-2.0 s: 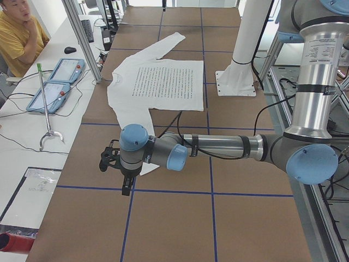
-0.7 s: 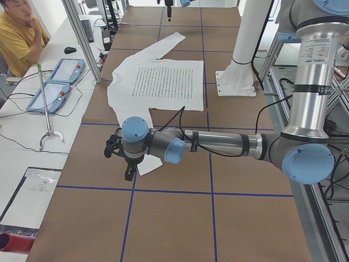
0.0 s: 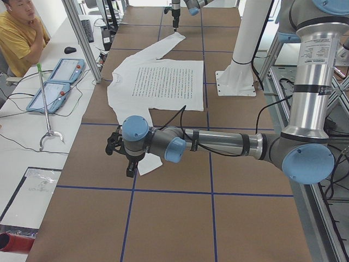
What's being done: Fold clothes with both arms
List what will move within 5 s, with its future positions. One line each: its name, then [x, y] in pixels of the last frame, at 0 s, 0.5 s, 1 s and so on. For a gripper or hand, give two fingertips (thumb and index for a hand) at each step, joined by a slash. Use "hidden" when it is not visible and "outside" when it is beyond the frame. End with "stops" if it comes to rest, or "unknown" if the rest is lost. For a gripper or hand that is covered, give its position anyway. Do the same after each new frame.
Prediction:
robot's right gripper: [176, 32]/[177, 28] [176, 33]/[179, 30] [177, 35]/[179, 31] [176, 35]/[178, 33] [177, 34]/[177, 34] [174, 32]/[174, 32] [161, 40]/[161, 40] [140, 61]/[140, 61] [137, 78]/[137, 78] [141, 85]/[141, 85] [139, 87]/[141, 87]

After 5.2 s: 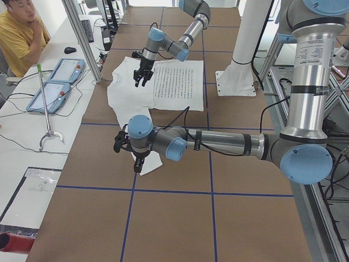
person's hand: [31, 23]/[35, 17] [31, 23]/[36, 17] [31, 23]/[36, 17] [31, 23]/[36, 17] [31, 23]/[36, 17] [31, 23]/[36, 17] [30, 23]/[34, 17] [20, 20]/[23, 14] [10, 17]/[12, 11] [2, 14]/[1, 8] outside
robot's left gripper: [139, 168]/[144, 151] [141, 171]/[145, 156] [141, 177]/[144, 164] [143, 176]/[146, 164] [143, 177]/[146, 167] [143, 177]/[145, 170] [144, 176]/[145, 171] [144, 172]/[144, 172] [140, 170]/[140, 170] [136, 177]/[139, 167] [140, 176]/[143, 167]
robot's right gripper: [137, 87]/[143, 87] [131, 80]/[142, 80] [134, 74]/[144, 74] stops

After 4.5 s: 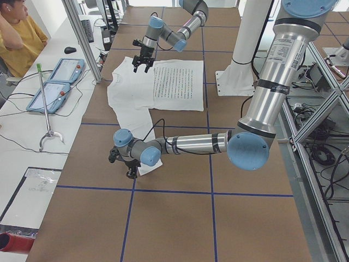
white long-sleeved shirt: [150, 94] [150, 94] [150, 94] [150, 94] [150, 94] [151, 93] [151, 92] [152, 89] [154, 86] stops
robot's left gripper: [136, 177]/[139, 167] [140, 176]/[143, 167] [142, 176]/[145, 167] [143, 177]/[145, 169] [145, 170]/[145, 170] [145, 146]/[145, 146] [147, 108]/[147, 108] [150, 70]/[150, 69] [157, 51]/[157, 50] [164, 52]/[164, 52] [164, 57]/[163, 50]
robot's right gripper: [135, 73]/[145, 73] [135, 73]/[146, 73] [136, 73]/[146, 73] [136, 73]/[146, 73] [136, 73]/[146, 73] [139, 65]/[149, 65] [140, 47]/[149, 47] [147, 37]/[153, 36] [150, 32]/[156, 31] stops

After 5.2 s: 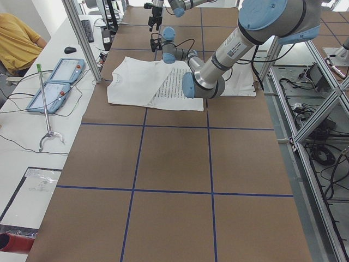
robot's left gripper: [163, 59]/[162, 49] [162, 77]/[162, 67] [164, 92]/[165, 81] [166, 97]/[167, 85] [166, 97]/[167, 85] [166, 97]/[167, 85] [166, 97]/[167, 85] [173, 103]/[172, 92] [188, 109]/[185, 97] [199, 110]/[195, 100] [201, 111]/[198, 103]
robot's right gripper: [151, 32]/[157, 31] [171, 47]/[176, 45] [192, 59]/[198, 55] [200, 63]/[206, 58] [201, 63]/[206, 59] [201, 63]/[205, 61] [203, 62]/[203, 62] [203, 60]/[203, 60] stops

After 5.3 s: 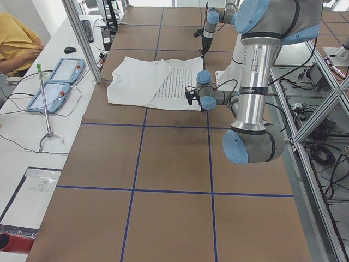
white long-sleeved shirt: [155, 84] [159, 83] [162, 82] [166, 81] [162, 82] [158, 82] [154, 82] [150, 83] [147, 83] stops
robot's left gripper: [202, 112]/[200, 105] [203, 109]/[202, 108] [209, 100]/[209, 100] [218, 92]/[218, 92] [213, 87]/[212, 86] [184, 86]/[184, 86] [157, 91]/[156, 90] [136, 93]/[135, 93] [128, 100]/[128, 99] [127, 101]/[127, 96] [126, 100]/[126, 93]
robot's right gripper: [202, 58]/[203, 58] [202, 58]/[202, 58] [206, 55]/[206, 55] [212, 51]/[212, 51] [207, 46]/[207, 46] [185, 44]/[186, 44] [161, 46]/[162, 46] [146, 50]/[146, 50] [140, 54]/[140, 54] [138, 55]/[140, 53] [146, 51]/[150, 49]

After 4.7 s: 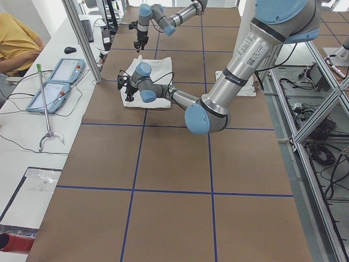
white long-sleeved shirt: [147, 83] [147, 83] [147, 83] [147, 83] [148, 83] [155, 78] [178, 71] stops
person's hand: [35, 51]/[40, 54] [35, 52]/[40, 54] [35, 52]/[40, 54] [35, 52]/[40, 54] [35, 51]/[40, 54] [35, 51]/[40, 54] [35, 51]/[41, 53] [36, 49]/[41, 51] [37, 48]/[42, 49] stops
robot's left gripper: [127, 101]/[126, 94] [126, 100]/[126, 92] [126, 100]/[126, 93] [126, 101]/[126, 93] [126, 102]/[126, 95] [127, 100]/[127, 93] [148, 89]/[147, 80] [176, 86]/[173, 77] [190, 93]/[186, 84] [189, 95]/[185, 88] [186, 96]/[183, 89]
robot's right gripper: [138, 53]/[142, 51] [156, 51]/[161, 49] [165, 56]/[171, 54] [167, 60]/[173, 58] [170, 61]/[172, 61] [179, 55]/[180, 55] [208, 51]/[208, 51] [211, 52]/[216, 48] [181, 44]/[189, 41] [171, 43]/[179, 40] [170, 44]/[178, 41]

